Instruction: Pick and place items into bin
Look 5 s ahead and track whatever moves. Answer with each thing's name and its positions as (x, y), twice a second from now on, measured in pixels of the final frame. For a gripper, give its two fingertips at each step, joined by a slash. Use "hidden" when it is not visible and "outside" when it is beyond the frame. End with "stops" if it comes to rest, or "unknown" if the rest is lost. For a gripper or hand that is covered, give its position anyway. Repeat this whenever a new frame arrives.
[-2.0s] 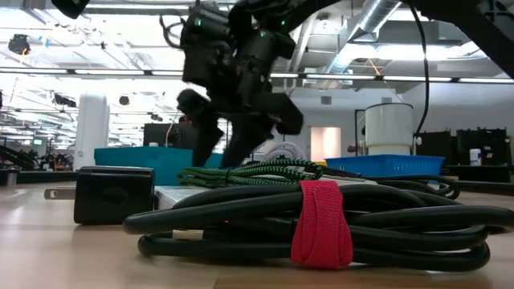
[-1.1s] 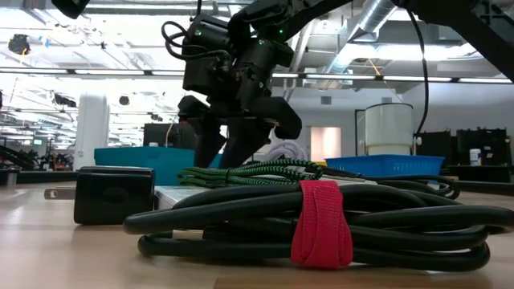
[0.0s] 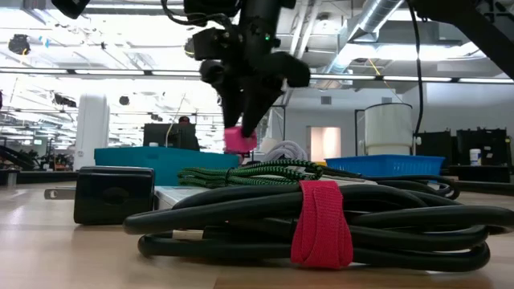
pink charger cube: (240, 140) (296, 136) (296, 137) (300, 111) (306, 68) (338, 64) (377, 114) (389, 144) (385, 144) hidden hidden
robot's right gripper: (245, 136)/(231, 134) (295, 134)/(286, 133) (295, 136)/(288, 135) (294, 118)/(288, 118) (299, 62)/(295, 67) (343, 56)/(337, 62) (380, 117)/(371, 120) (386, 143)/(376, 143) (382, 144)/(372, 143) (370, 144)/(361, 143) (322, 115)/(315, 117)

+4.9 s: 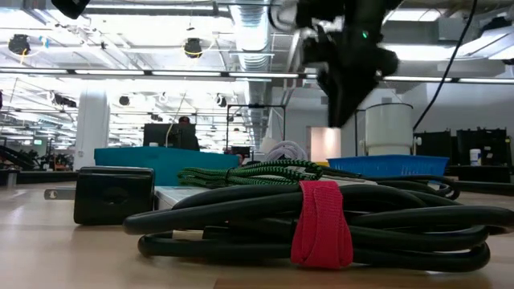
robot's right gripper: (337, 127)/(329, 128) (281, 57)/(275, 66) (267, 18)/(265, 37) (219, 24)/(218, 41) (187, 51)/(184, 69) (120, 6)/(131, 37) (61, 48)/(90, 75) (84, 102)/(109, 112) (94, 117)/(116, 122) (98, 119)/(120, 125) (102, 121)/(124, 126)

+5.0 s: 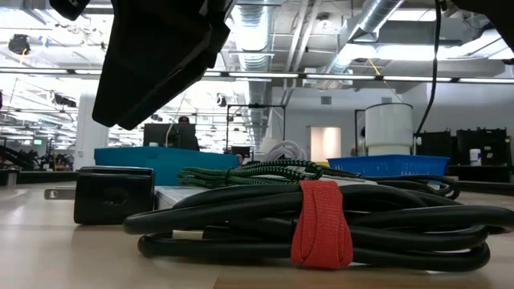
black wall charger: (112, 195) (112, 195) (112, 195) (112, 195) (112, 195) (115, 193) (88, 196) (71, 195) stops
robot's right gripper: (102, 121)/(124, 126) (110, 125)/(130, 128) (110, 125)/(130, 127) (107, 123)/(128, 126) (104, 144)/(127, 142) (109, 169)/(130, 161) (94, 206)/(119, 191) (98, 222)/(120, 205) (89, 220)/(113, 202) (67, 212)/(95, 195) (70, 206)/(89, 195)

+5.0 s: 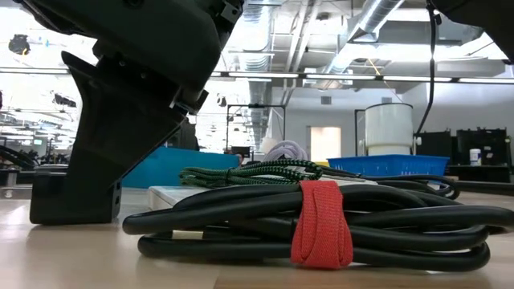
black wall charger: (72, 194) (92, 195) (111, 153) (178, 98) (274, 112) (279, 118) (278, 96) (278, 74) hidden hidden hidden
robot's right gripper: (70, 206)/(89, 195) (94, 210)/(108, 200) (114, 164)/(124, 162) (190, 98)/(188, 103) (294, 116)/(286, 118) (283, 126)/(280, 127) (279, 119)/(277, 121) (279, 72)/(280, 77) (294, 11)/(296, 20) (300, 1)/(301, 10) outside

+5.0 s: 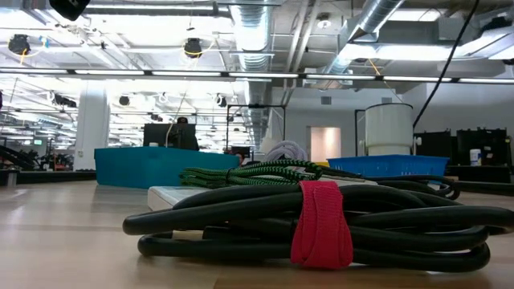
robot's right gripper: outside outside outside (393, 42)/(387, 48) (385, 114)/(379, 116) (393, 140)/(386, 142) (388, 142)/(379, 143) (386, 142)/(380, 143) (387, 141)/(381, 142) (387, 139)/(382, 140) (383, 139)/(380, 139)

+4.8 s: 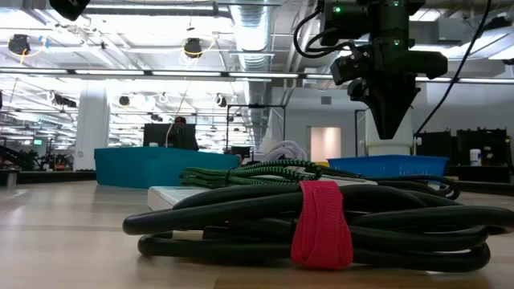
robot's left gripper: outside outside outside outside outside outside outside outside (117, 0)/(117, 0) (124, 44)/(123, 42) (115, 58)/(101, 45)
robot's right gripper: (387, 139)/(383, 139) (381, 139)/(377, 139) (380, 132)/(376, 133) (361, 87)/(358, 94) (421, 28)/(420, 39) (426, 94)/(424, 94) (447, 125)/(443, 121) (424, 131)/(423, 127) (408, 125)/(407, 122) (397, 111)/(396, 110) (396, 113)/(395, 112)

